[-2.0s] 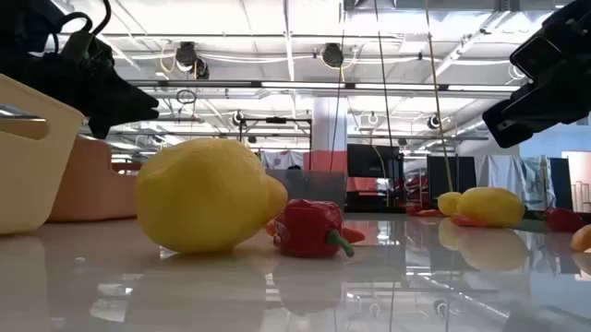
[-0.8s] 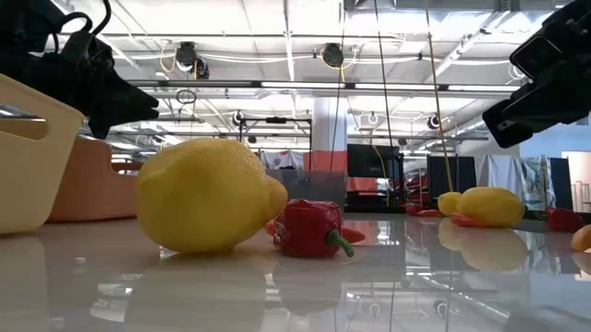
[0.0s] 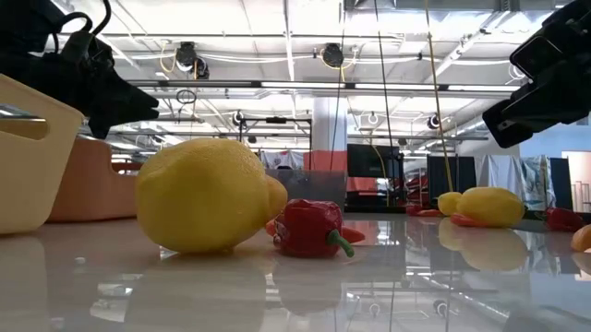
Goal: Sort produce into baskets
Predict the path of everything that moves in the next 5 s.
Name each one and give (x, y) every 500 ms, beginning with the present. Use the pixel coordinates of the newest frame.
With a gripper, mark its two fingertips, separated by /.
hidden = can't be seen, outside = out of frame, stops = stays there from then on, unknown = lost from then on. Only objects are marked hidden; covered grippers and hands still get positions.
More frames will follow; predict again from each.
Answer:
robot's left gripper: (159, 115)/(159, 105) (159, 115)/(159, 105) (159, 115)/(159, 105) (160, 114)/(159, 104) (161, 78)/(156, 62) (220, 39)/(220, 24) (275, 32)/(280, 19) (286, 109)/(297, 98) (252, 147)/(274, 135) (240, 192)/(277, 184) (242, 215)/(281, 213)
robot's right gripper: (505, 117)/(505, 117) (505, 117)/(505, 117) (500, 107)/(500, 107) (452, 87)/(452, 87) (423, 48)/(423, 48) outside (372, 14)/(372, 14) (371, 22)/(371, 22) (364, 46)/(364, 46) stops

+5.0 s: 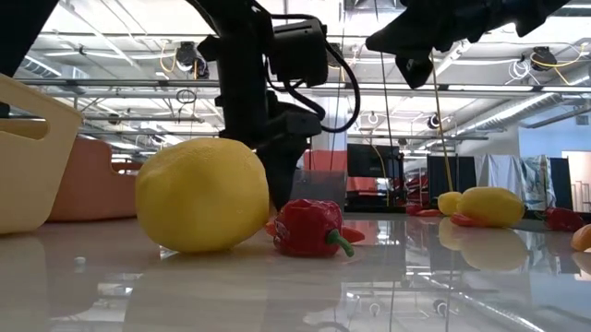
small orange fruit: (259, 198) hidden (168, 96) hidden hidden hidden hidden hidden hidden hidden hidden
robot's left gripper: (242, 215)/(281, 213) (239, 208)/(266, 206) (195, 126)/(217, 122) (117, 124)/(140, 121) (91, 149)/(119, 152) (90, 150)/(121, 152) (174, 137)/(195, 111) (237, 86)/(245, 43) (259, 58)/(246, 9) (303, 18)/outside outside
robot's right gripper: (364, 47)/(364, 47) (364, 47)/(364, 47) (360, 54)/(360, 54) (358, 50)/(358, 50) (355, 45)/(355, 45) (355, 44)/(355, 44) (355, 44)/(355, 44) (355, 44)/(355, 44) outside outside outside

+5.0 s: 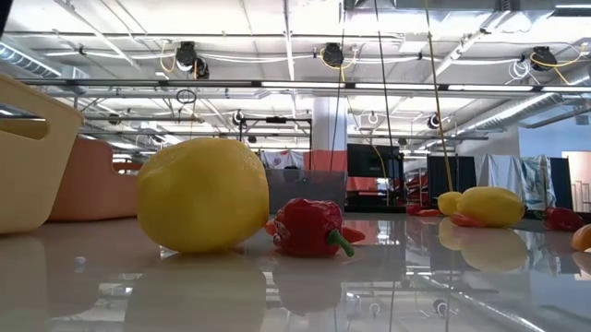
orange-yellow mango: hidden hidden hidden hidden hidden (578, 204) (563, 205) (559, 205) (546, 173) (469, 98) (320, 35)
orange mini pepper: (587, 239) (587, 239) (587, 239) (587, 239) (573, 236) (555, 236) (544, 236) stops
robot's left gripper: outside (539, 6)/outside (589, 121)/outside outside outside outside (569, 193)/outside (571, 195)/outside (566, 184)/outside (474, 90)/(496, 75) (326, 43)/(326, 27)
robot's right gripper: outside outside outside outside outside outside outside outside outside outside (587, 178)/(587, 178)

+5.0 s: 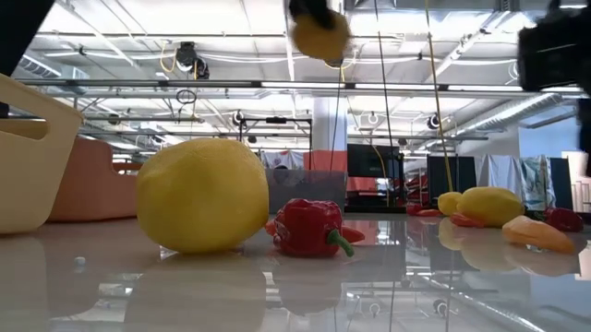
orange-yellow mango: (320, 35) (228, 11) (168, 58) (115, 122) hidden hidden hidden hidden hidden hidden hidden
robot's left gripper: (326, 43)/(326, 27) (231, 16)/(227, 1) (130, 54)/(140, 44) (122, 133)/(139, 127) (110, 165)/(129, 165) (121, 164)/(147, 163) (180, 124)/(207, 104) (251, 98)/(274, 58) (276, 89)/(301, 32) (274, 85)/(299, 27) (274, 86)/(299, 28)
robot's right gripper: (587, 178)/(587, 178) (446, 135)/(446, 135) (461, 125)/(461, 125) (480, 120)/(480, 120) (412, 89)/(412, 89) (391, 77)/(391, 77) (402, 72)/(402, 72) (413, 72)/(413, 72) (427, 139)/(427, 139) (426, 161)/(435, 163) (434, 190)/(460, 190)

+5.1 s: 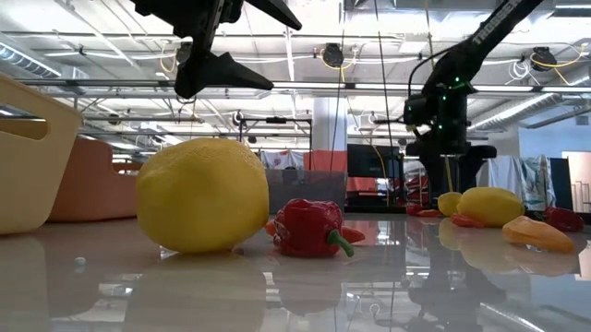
small yellow lemon: (452, 204) (452, 204) (452, 204) (445, 191) (385, 141) (288, 91) (173, 75) (107, 88) (78, 108) (61, 120) hidden
robot's left gripper: (274, 86)/(299, 29) (268, 98)/(295, 45) (268, 97)/(295, 45) (265, 92)/(290, 35) (220, 88)/(237, 38) (179, 55)/(194, 23) (157, 60)/(171, 33) (154, 62)/(167, 34) stops
robot's right gripper: (439, 194)/(465, 194) (440, 201)/(467, 201) (447, 208)/(470, 207) (445, 198)/(461, 198) (379, 143)/(394, 153) (274, 70)/(285, 95) (155, 64)/(170, 94) (63, 75)/(87, 106) (42, 85)/(74, 126) (73, 81)/(98, 125) (127, 78)/(151, 117)

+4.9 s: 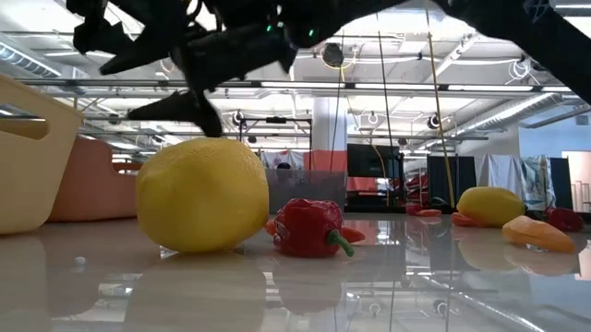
oval yellow lemon: (489, 207) (489, 207) (489, 207) (489, 207) (489, 207) (489, 207) (492, 207) (495, 207) (455, 179) (357, 107) (280, 66)
robot's left gripper: (153, 63)/(166, 34) (154, 72)/(168, 46) (195, 99)/(215, 75) (278, 110)/(300, 68) (312, 102)/(338, 56) (319, 89)/(347, 35) (306, 92)/(340, 34) (303, 87)/(338, 29) (295, 93)/(328, 37) (252, 31)/outside (164, 41)/(175, 24)
robot's right gripper: (106, 72)/(130, 114) (218, 67)/(238, 94) (347, 65)/(361, 79) (456, 66)/(454, 81) (483, 134)/(503, 135) (483, 191)/(500, 190) (479, 200)/(490, 197) (488, 219)/(498, 213) (486, 212)/(493, 208) (348, 117)/(363, 134) (251, 58)/(264, 87)

